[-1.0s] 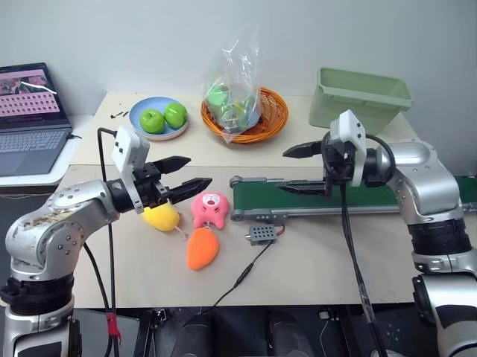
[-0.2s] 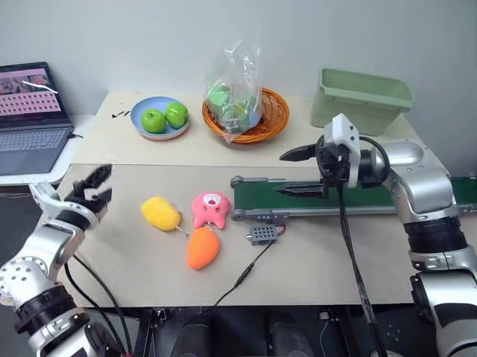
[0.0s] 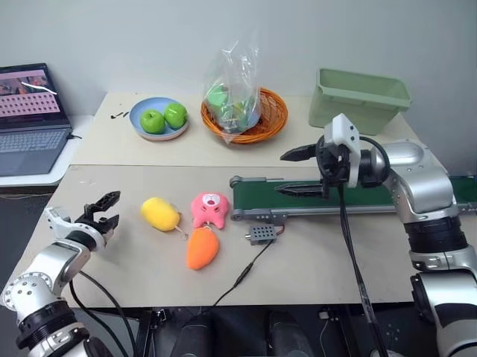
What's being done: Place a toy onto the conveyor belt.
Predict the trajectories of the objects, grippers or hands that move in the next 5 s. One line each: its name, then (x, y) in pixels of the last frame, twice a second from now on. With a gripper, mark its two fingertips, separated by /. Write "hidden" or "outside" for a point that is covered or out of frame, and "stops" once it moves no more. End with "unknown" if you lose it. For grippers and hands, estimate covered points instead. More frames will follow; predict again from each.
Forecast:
yellow plush toy: (161, 213) (162, 214) (168, 210) (179, 194) (192, 191) (212, 185) (244, 189) (264, 194) (290, 194) (334, 194) (374, 193)
left gripper: (120, 191)/(119, 215) (149, 200)/(147, 221) (169, 206)/(163, 220) (181, 191)/(175, 203) (192, 189)/(186, 201) (212, 183)/(206, 195) (244, 185)/(238, 197) (246, 179)/(244, 199) (227, 158)/(236, 191) (186, 150)/(203, 172) (200, 163)/(218, 186)
right gripper: (280, 158)/(274, 189) (282, 157)/(276, 188) (285, 156)/(277, 187) (286, 156)/(278, 187) (286, 156)/(279, 187) (289, 156)/(281, 187) (296, 156)/(287, 187) (300, 157)/(290, 187) (301, 155)/(291, 185) (294, 155)/(285, 186) (288, 156)/(281, 187)

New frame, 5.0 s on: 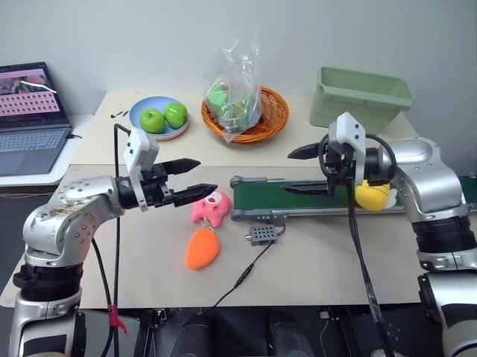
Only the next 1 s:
yellow plush toy: (374, 193) hidden (457, 190)
left gripper: (200, 163)/(218, 186) (208, 165)/(225, 187) (212, 160)/(229, 181)

